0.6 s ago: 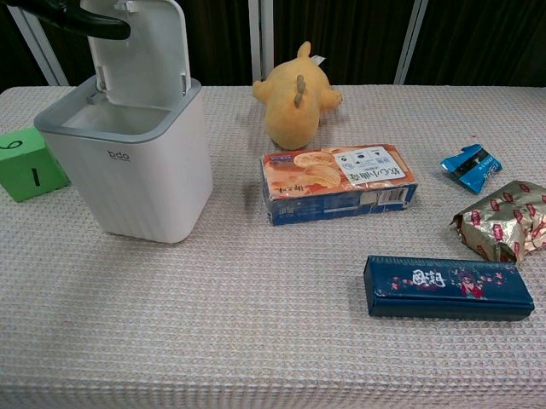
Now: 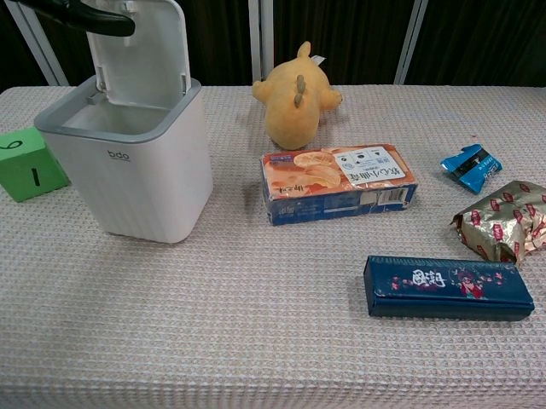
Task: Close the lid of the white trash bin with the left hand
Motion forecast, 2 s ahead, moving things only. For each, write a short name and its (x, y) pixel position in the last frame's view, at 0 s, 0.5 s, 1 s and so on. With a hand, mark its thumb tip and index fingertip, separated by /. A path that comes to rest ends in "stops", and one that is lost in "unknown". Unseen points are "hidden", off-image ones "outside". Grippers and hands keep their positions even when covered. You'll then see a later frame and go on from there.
white trash bin lid: (138, 50) (131, 53) (109, 78) (119, 104) (121, 107)
left robot hand: (132, 28)/(166, 0) (113, 55)/(155, 0) (73, 117)/(132, 36) (74, 155)/(136, 72) (76, 165)/(135, 79)

